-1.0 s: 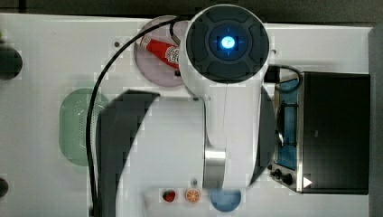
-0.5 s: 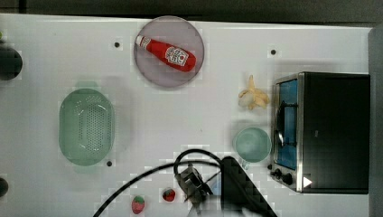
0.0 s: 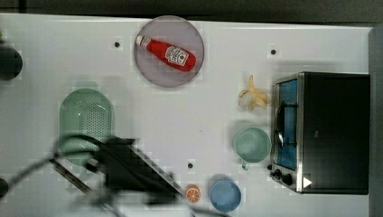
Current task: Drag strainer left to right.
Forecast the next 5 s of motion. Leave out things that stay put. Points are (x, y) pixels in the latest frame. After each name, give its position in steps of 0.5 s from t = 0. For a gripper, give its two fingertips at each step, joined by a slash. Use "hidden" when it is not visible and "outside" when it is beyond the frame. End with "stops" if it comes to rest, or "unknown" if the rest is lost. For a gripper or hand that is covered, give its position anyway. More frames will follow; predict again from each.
green oval strainer: (87, 127) (87, 127) (87, 127) (87, 127) (87, 128) (96, 127) (119, 128) (142, 128) (170, 130) (185, 132) (197, 133)
gripper: (163, 182)/(125, 148) (89, 151)/(59, 129) (88, 145)/(74, 118) (93, 143)/(89, 117) (107, 145)/(106, 120) (115, 138)/(115, 113) (138, 141)/(140, 117) (160, 141)/(162, 117) (184, 142)/(186, 119) (201, 144)/(203, 120) (223, 146)/(225, 123)

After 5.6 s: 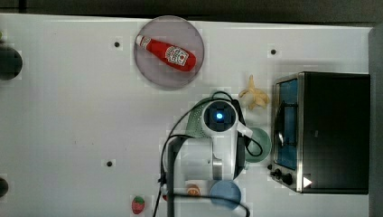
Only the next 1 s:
gripper: (223, 145)/(217, 121) (216, 137)/(199, 107) (229, 160)/(199, 126)

